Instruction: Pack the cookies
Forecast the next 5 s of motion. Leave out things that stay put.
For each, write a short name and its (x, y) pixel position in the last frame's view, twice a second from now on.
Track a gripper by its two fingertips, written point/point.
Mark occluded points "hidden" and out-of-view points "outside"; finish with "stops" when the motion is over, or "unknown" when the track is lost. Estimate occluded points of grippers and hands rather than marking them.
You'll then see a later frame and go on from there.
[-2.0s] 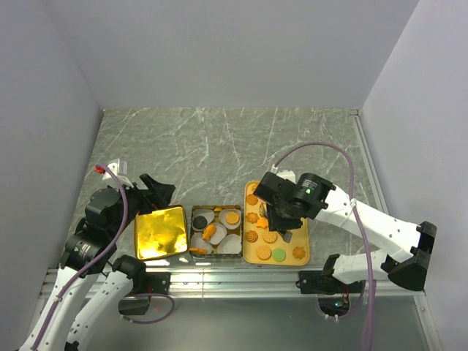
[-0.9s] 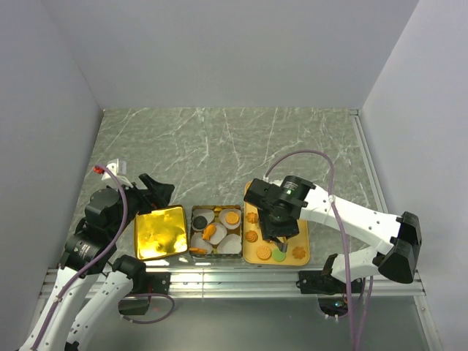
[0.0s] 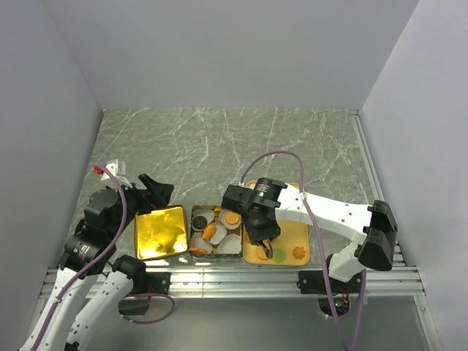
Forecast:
orange fish-shaped cookie: hidden (251, 214) (239, 216) (231, 228) (231, 241) stops
metal tongs: (260, 236) (259, 219) (249, 224) (242, 238) (244, 247) (243, 248) (243, 219) (253, 157) (259, 141) (258, 144) (256, 146)
robot's left gripper: (149, 190)/(172, 185) (149, 190)/(172, 185) (149, 190)/(172, 185) (149, 190)/(172, 185) (149, 190)/(172, 185) (149, 190)/(172, 185) (149, 190)/(172, 185) (149, 190)/(172, 183) (155, 198)/(180, 190) (160, 205)/(183, 194) (159, 214)/(183, 204)
robot's right gripper: (259, 243)/(270, 239) (261, 228)/(272, 226) (249, 223)/(260, 221) (243, 249)/(254, 246) (247, 254)/(258, 251) (245, 256)/(260, 251) (236, 238)/(252, 235) (252, 165)/(267, 165) (259, 145)/(271, 146) (249, 158)/(263, 159) (247, 154)/(268, 158)

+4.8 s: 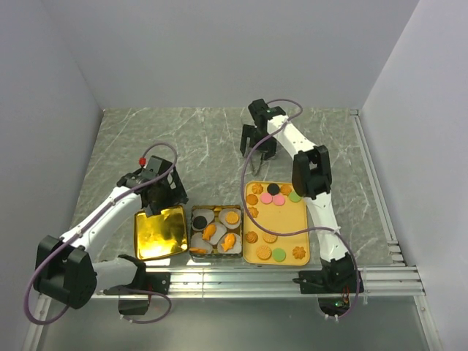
green Santa tin lid with gold inside: (161, 233) (161, 233) (162, 233) (160, 225) (165, 176) (193, 120) (208, 105) (213, 107) (214, 108) (217, 113) (221, 132)
robot's left gripper: (160, 212)/(184, 202) (159, 215)/(183, 205) (166, 222)/(188, 215) (182, 217)/(182, 217) (178, 149)/(178, 149) (196, 98)/(196, 98) (199, 89)/(199, 89) (197, 92)/(197, 92) (197, 94)/(197, 94) (193, 97)/(193, 97) (199, 118)/(195, 111)
robot's right gripper: (245, 156)/(265, 159) (260, 142)/(284, 148) (268, 172)/(293, 174) (270, 175)/(294, 177) (255, 151)/(276, 155) (233, 110)/(234, 124) (237, 102)/(230, 117) (236, 99)/(225, 112) (230, 102)/(220, 114) (228, 107)/(223, 113) (230, 117)/(229, 118)

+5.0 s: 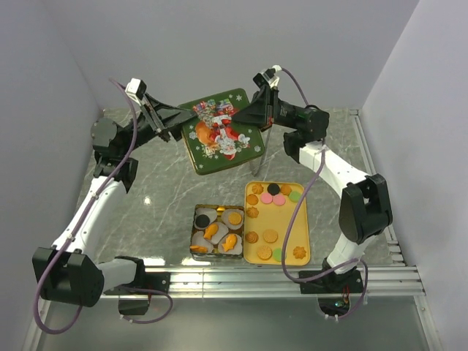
orange fish-shaped cookie: (230, 242) (230, 242) (230, 242) (230, 242) (228, 241) (225, 227) (208, 196) (207, 189) stops
green Santa tin lid with gold inside: (221, 132) (244, 135) (263, 149) (266, 150) (267, 152) (268, 153) (264, 146) (234, 143) (207, 144) (190, 165) (188, 169)
square cookie tin with paper cups: (218, 231) (218, 231) (218, 231) (218, 231) (216, 230) (211, 217) (195, 187) (195, 182) stops
robot's left gripper: (199, 120)/(195, 113) (184, 139)/(190, 126) (174, 201)/(192, 194) (182, 217)/(196, 215) (193, 215)/(194, 215) (188, 203)/(188, 203) (169, 179)/(169, 179) (167, 171)/(173, 169) (136, 162)/(152, 152) (156, 176)/(168, 165) (161, 181)/(172, 170)
robot's right gripper: (231, 118)/(230, 119) (249, 129)/(249, 130) (267, 138)/(268, 139) (270, 140)/(270, 141) (271, 142)/(271, 143) (271, 142)/(272, 143) (266, 135)/(267, 136) (234, 131)/(235, 133) (209, 134)/(209, 135) (194, 154)/(195, 155) (189, 161)/(190, 163)

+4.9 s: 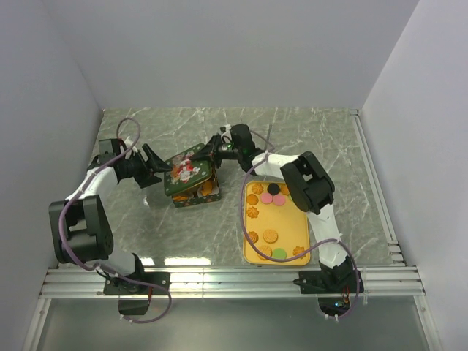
green Santa tin lid with gold inside: (188, 169) (189, 173) (193, 175) (199, 177) (201, 176) (204, 176) (205, 175) (205, 174) (211, 174) (215, 173) (218, 173)
square cookie tin with paper cups: (195, 181) (195, 181) (197, 181) (201, 181) (203, 181) (205, 181) (205, 179) (205, 178) (211, 178) (215, 178) (218, 178)
robot's left gripper: (160, 179)/(171, 169) (168, 185)/(175, 177) (171, 185)/(177, 180) (174, 185)/(180, 180) (175, 184)/(181, 180) (177, 181)/(183, 177) (180, 178)/(191, 172) (181, 175)/(195, 171) (185, 176)/(199, 172) (190, 177)/(204, 173) (193, 173)/(208, 169)
robot's right gripper: (190, 159)/(190, 161) (190, 163)/(191, 164) (194, 168)/(198, 174) (200, 170)/(210, 177) (215, 171)/(228, 176) (241, 171)/(245, 173) (230, 183)/(230, 183) (228, 180)/(228, 180) (234, 179)/(234, 179) (249, 162)/(250, 162) (232, 152)/(233, 153)

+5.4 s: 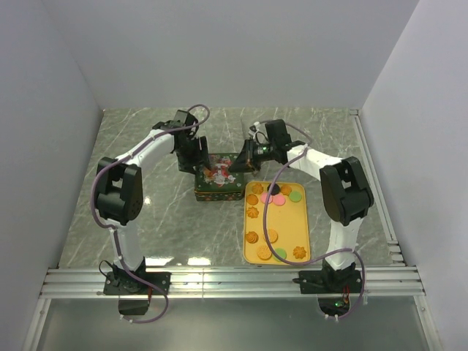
robot's left gripper: (195, 173)/(210, 169) (195, 178)/(210, 174) (195, 178)/(210, 175) (195, 179)/(210, 175) (194, 179)/(209, 175) (194, 181)/(208, 177) (194, 181)/(208, 177) (191, 161)/(209, 153) (205, 141)/(227, 128) (206, 145)/(229, 133) (210, 158)/(235, 147)
robot's right gripper: (229, 170)/(229, 170) (229, 184)/(229, 184) (225, 194)/(225, 194) (227, 198)/(227, 198) (221, 176)/(221, 176) (227, 188)/(227, 188) (226, 180)/(233, 185) (229, 141)/(243, 145) (223, 109)/(243, 122) (230, 104)/(253, 119) (215, 110)/(241, 122)

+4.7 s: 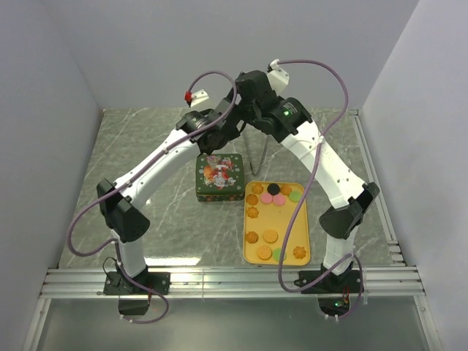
robot's left gripper: (203, 146)/(227, 134) (213, 158)/(238, 147) (218, 153)/(244, 142) (220, 152)/(245, 141) (219, 154)/(244, 142) (219, 154)/(243, 142) (219, 155)/(243, 143) (219, 155)/(243, 142) (220, 152)/(244, 141) (221, 152)/(245, 141) (217, 156)/(241, 145)
robot's right gripper: (227, 103)/(251, 117) (214, 110)/(240, 122) (218, 111)/(243, 126) (216, 109)/(242, 123) (212, 111)/(238, 125) (212, 111)/(238, 125) (210, 112)/(236, 126) (209, 112)/(235, 126) (211, 111)/(236, 124) (212, 110)/(237, 125) (208, 114)/(233, 129)

